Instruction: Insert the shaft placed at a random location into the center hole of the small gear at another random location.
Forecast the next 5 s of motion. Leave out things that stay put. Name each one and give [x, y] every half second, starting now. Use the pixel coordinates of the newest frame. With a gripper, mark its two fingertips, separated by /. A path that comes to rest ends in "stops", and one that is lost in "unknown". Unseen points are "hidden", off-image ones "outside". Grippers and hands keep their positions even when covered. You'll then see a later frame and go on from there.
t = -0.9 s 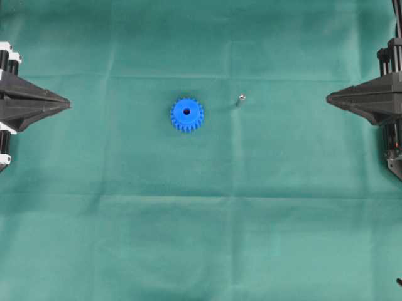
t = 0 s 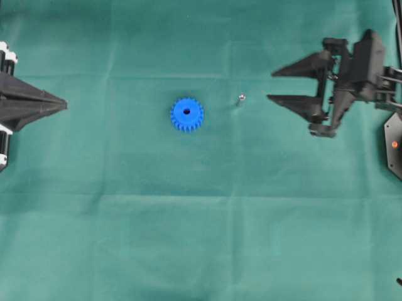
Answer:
small metal shaft: [241, 100] [241, 100] [241, 100] [240, 96] [242, 92] [237, 93] [217, 98] [192, 101] [187, 105] [187, 108] [187, 110]
robot's right gripper: [264, 100]/[269, 69] [234, 103]/[242, 67] [230, 105]/[237, 73] [232, 94]/[233, 89] [234, 89]/[235, 83] [233, 88]/[234, 83] [196, 98]/[197, 92] [175, 100]/[176, 94] [174, 103]/[174, 97] [175, 106]/[176, 101] [174, 109]/[174, 104]

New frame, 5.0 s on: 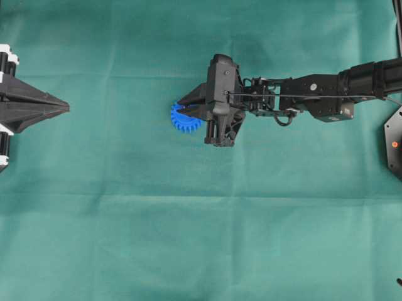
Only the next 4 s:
robot's right gripper: [174, 109]/[174, 103] [174, 110]/[174, 104] [174, 111]/[175, 105] [172, 124]/[174, 91] [167, 117]/[170, 82] [175, 115]/[178, 79] [219, 115]/[222, 78] [236, 117]/[239, 80] [236, 117]/[239, 80]

